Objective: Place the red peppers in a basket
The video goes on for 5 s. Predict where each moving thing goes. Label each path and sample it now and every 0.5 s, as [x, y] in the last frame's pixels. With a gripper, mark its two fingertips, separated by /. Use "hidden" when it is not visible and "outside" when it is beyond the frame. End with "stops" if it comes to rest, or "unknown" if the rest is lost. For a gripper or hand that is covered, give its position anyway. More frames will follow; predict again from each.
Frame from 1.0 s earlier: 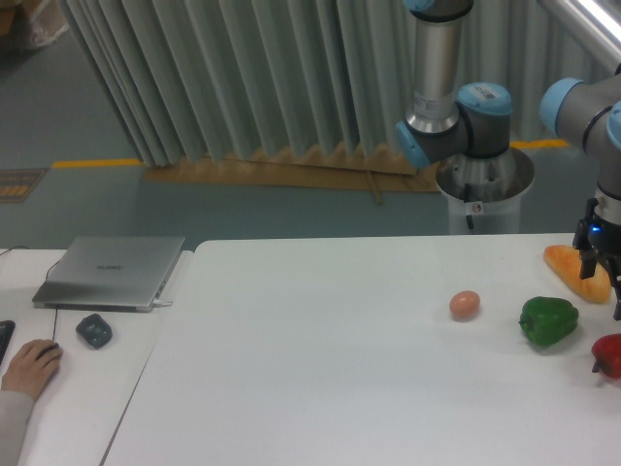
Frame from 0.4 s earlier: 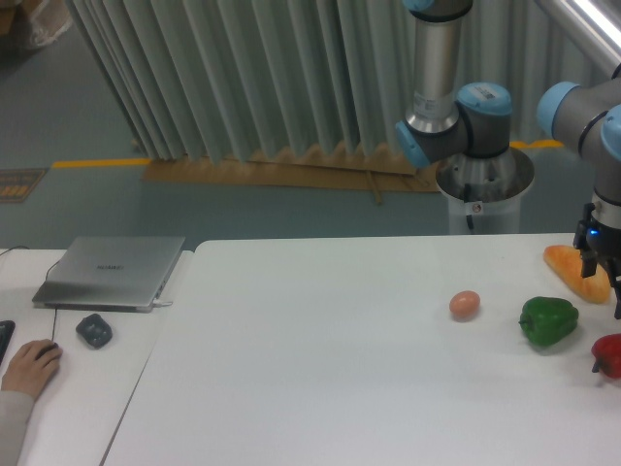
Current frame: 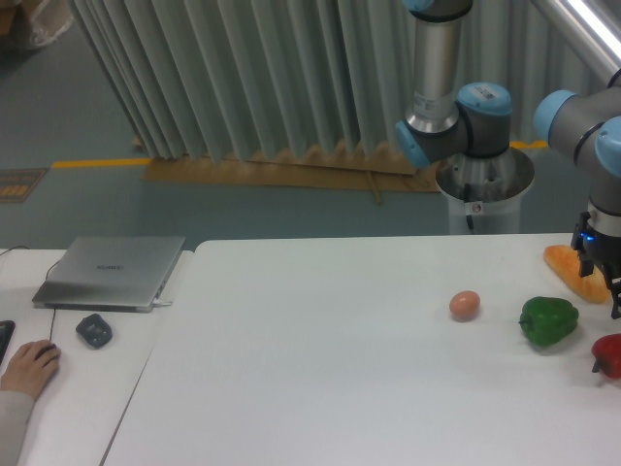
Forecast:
red bell pepper: [610, 356] [610, 356] [610, 356] [610, 356] [610, 356] [610, 356] [610, 356] [612, 357] [605, 331] hidden hidden
gripper: [618, 313]/[586, 274] outside/[588, 284] outside/[596, 293] outside/[606, 302] outside/[611, 324] outside/[610, 329] outside/[611, 340] outside/[617, 344] outside/[610, 324] outside outside

